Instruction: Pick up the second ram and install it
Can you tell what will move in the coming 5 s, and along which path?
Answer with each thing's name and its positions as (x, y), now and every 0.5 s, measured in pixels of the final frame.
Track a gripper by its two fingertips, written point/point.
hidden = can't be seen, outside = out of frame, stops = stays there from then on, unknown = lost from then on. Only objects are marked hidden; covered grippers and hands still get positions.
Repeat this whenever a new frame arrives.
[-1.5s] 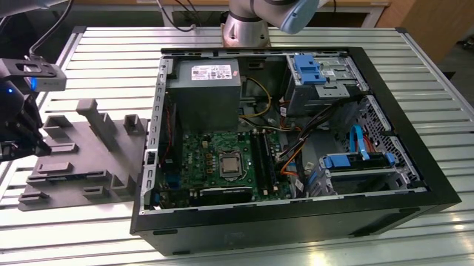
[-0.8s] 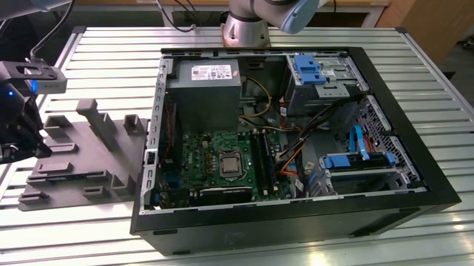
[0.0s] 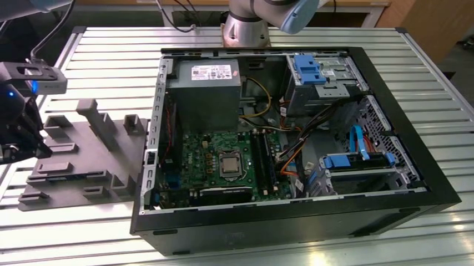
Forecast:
gripper: (44, 159)/(44, 159) (45, 159)/(45, 159) (45, 159)/(45, 160) (45, 160)/(45, 160) (46, 160)/(46, 161) (46, 160)/(46, 161) (46, 161)/(46, 161) (47, 162)/(47, 162) (47, 164)/(47, 164) (47, 166)/(47, 166) (47, 168)/(47, 168)

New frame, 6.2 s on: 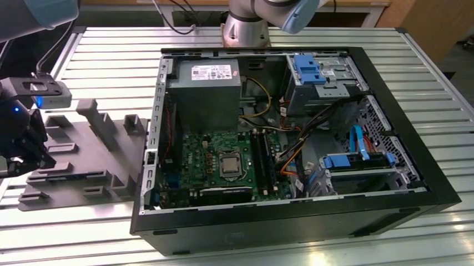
gripper: (48, 169)/(48, 169) (50, 169)/(50, 169) (50, 170)/(50, 170) (51, 172)/(51, 172) (51, 174)/(51, 174) (52, 175)/(52, 175) stops

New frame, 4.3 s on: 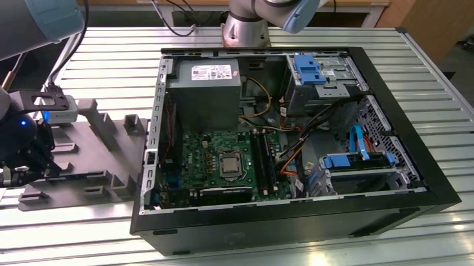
gripper: (54, 176)/(54, 176) (54, 176)/(54, 176) (56, 171)/(52, 181) (57, 170)/(52, 183) (59, 171)/(55, 184) (61, 172)/(56, 185) stops

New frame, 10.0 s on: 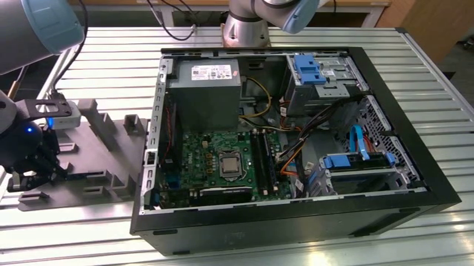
RAM stick: (67, 177) (67, 177) (66, 176) (65, 176) (64, 175) (62, 174) (62, 173) (61, 172) (60, 171) stops
gripper: (61, 179)/(60, 180) (61, 180)/(60, 180) (60, 179)/(60, 180) (58, 177)/(58, 178) (56, 176)/(55, 176) (55, 176)/(55, 176) (55, 175)/(55, 176) (54, 174)/(54, 175) (53, 173)/(52, 174) stops

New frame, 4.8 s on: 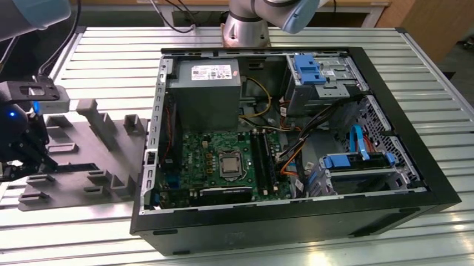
gripper: (50, 172)/(50, 172) (49, 170)/(48, 171) (47, 169)/(47, 170) (47, 169)/(46, 169) (46, 168)/(46, 169) (46, 168)/(45, 168) stops

